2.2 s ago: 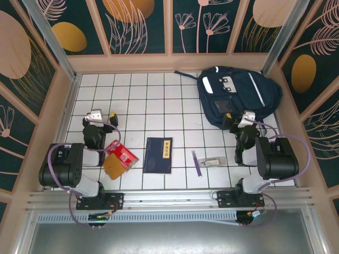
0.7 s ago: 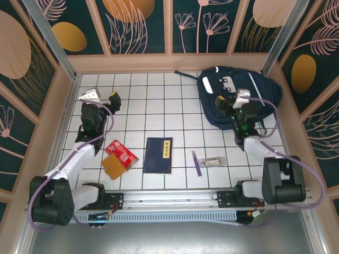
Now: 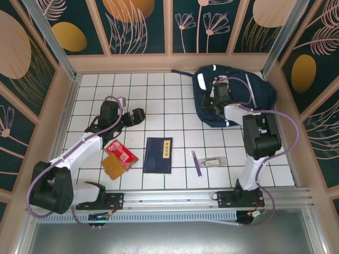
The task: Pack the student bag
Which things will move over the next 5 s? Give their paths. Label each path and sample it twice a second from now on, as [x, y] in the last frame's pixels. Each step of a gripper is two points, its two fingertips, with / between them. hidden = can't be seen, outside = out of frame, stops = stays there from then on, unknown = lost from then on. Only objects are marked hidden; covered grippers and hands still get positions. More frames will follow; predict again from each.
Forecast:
navy backpack: [232, 96] [202, 98] [196, 96] [187, 95] [175, 96] [167, 97] [160, 98] [156, 97] [153, 102] [157, 103] [160, 103]
robot's left gripper: [127, 117]/[142, 113] [142, 117]/[156, 112] [166, 121]/[180, 117] [140, 97]/[155, 91] [159, 108]/[174, 105] [167, 88]/[184, 88] [175, 102]/[192, 104] [178, 104]/[178, 104] [164, 99]/[164, 99] [160, 99]/[160, 99] [161, 99]/[161, 99]
robot's right gripper: [205, 100]/[205, 100] [187, 86]/[192, 89] [222, 107]/[229, 111] [184, 113]/[190, 115] [205, 108]/[212, 110] [173, 122]/[178, 121] [224, 104]/[234, 108] [209, 105]/[217, 107] [197, 105]/[204, 106] [186, 114]/[190, 110] [188, 119]/[188, 119]

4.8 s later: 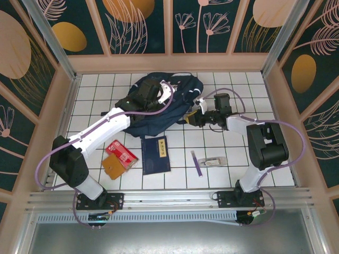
navy backpack: [160, 103] [161, 104] [162, 105] [164, 105] [165, 106] [165, 106] [167, 104] [171, 101] stops
robot's left gripper: [161, 98]/[161, 98] [161, 99]/[161, 99] [163, 100]/[163, 100] [165, 97]/[165, 97] [166, 97]/[166, 97] [165, 97]/[165, 97] [167, 95]/[167, 95] [172, 94]/[172, 94] [175, 95]/[175, 95] [177, 96]/[177, 96] [178, 97]/[178, 97]
robot's right gripper: [186, 119]/[187, 117] [193, 120]/[193, 120] [188, 117]/[194, 111] [195, 116]/[197, 113] [195, 112]/[198, 109] [195, 112]/[195, 112] [192, 112]/[192, 112] [180, 120]/[180, 120] [172, 130]/[174, 124] [188, 122]/[191, 110] [185, 118]/[186, 110]

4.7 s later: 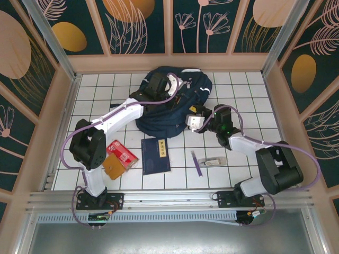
navy backpack: [172, 101] [172, 101] [171, 101] [171, 102] [170, 103] [173, 101] [176, 102] [177, 103] [181, 102] [183, 105] [184, 107]
robot's left gripper: [177, 97]/[177, 97] [176, 95]/[178, 97] [167, 115]/[175, 116] [170, 126]/[175, 126] [173, 126]/[173, 126] [152, 126]/[152, 126] [157, 125]/[157, 125] [162, 123]/[162, 123] [147, 118]/[147, 118] [159, 124]/[159, 124] [165, 116]/[166, 117]
robot's right gripper: [188, 121]/[190, 110] [185, 110]/[185, 110] [181, 110]/[181, 110] [179, 114]/[179, 114] [178, 114]/[178, 114] [187, 114]/[187, 114] [184, 122]/[189, 107] [170, 125]/[171, 115] [184, 117]/[184, 117] [178, 128]/[180, 112] [178, 134]/[180, 119]

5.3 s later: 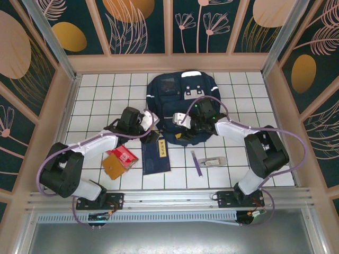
robot's left gripper: [153, 128]/[158, 134] [157, 128]/[161, 135] [160, 127]/[162, 133] [161, 125]/[162, 130] [158, 122]/[158, 122] [148, 116]/[149, 117] [158, 121]/[160, 131] [163, 122]/[164, 127] [164, 123]/[166, 128] [165, 123]/[165, 123] [148, 112]/[148, 112]
robot's right gripper: [176, 135]/[177, 121] [175, 134]/[175, 133] [175, 129]/[175, 129] [175, 130]/[175, 129] [178, 129]/[178, 129] [179, 129]/[179, 129] [180, 130]/[180, 129] [179, 130]/[179, 129] [179, 130]/[179, 129] [179, 130]/[179, 129] [182, 126]/[181, 126]

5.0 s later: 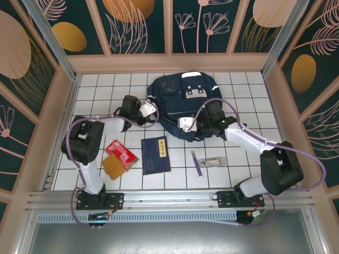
navy backpack: [184, 105] [185, 108] [186, 108] [187, 105] [188, 99] [184, 97] stops
red packet: [122, 155] [122, 155] [122, 155] [122, 155] [122, 155] [122, 155] [122, 155] [121, 156] [125, 153] [129, 149] [130, 149]
robot's left gripper: [148, 112]/[148, 112] [144, 107]/[147, 110] [173, 114]/[175, 124] [177, 118]/[178, 127] [176, 99]/[176, 99] [169, 90]/[171, 92] [143, 120]/[152, 121] [140, 153]/[149, 149] [132, 153]/[143, 150] [139, 150]/[148, 147] [140, 150]/[148, 148]
robot's right gripper: [182, 126]/[181, 126] [182, 126]/[183, 115] [225, 100]/[242, 105] [220, 111]/[234, 117] [200, 124]/[208, 125] [164, 154]/[172, 153] [164, 154]/[167, 153] stops

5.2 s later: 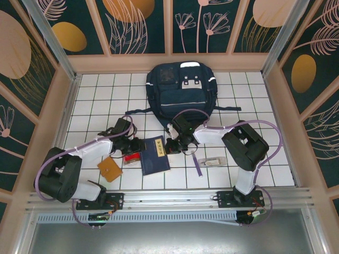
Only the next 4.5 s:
blue notebook with yellow label: [154, 155] [153, 156] [153, 158] [161, 135] [165, 121] [181, 106] [219, 93] [238, 92] [225, 95] [199, 109]
robot's left gripper: [141, 150]/[145, 149] [150, 147]/[151, 146] [147, 152]/[149, 152] [158, 120]/[159, 120] [162, 112]/[162, 112] [162, 110]/[166, 108] [173, 97]/[184, 107] [172, 101]/[179, 114] [180, 108]/[180, 108] [175, 79]/[175, 79]
robot's right gripper: [166, 154]/[166, 154] [167, 154]/[167, 154] [163, 155]/[163, 155] [161, 140]/[170, 134] [178, 127]/[187, 127] [183, 123]/[183, 123] [235, 98]/[236, 99] [240, 101]/[241, 101] [228, 105]/[229, 106] [207, 119]/[208, 119]

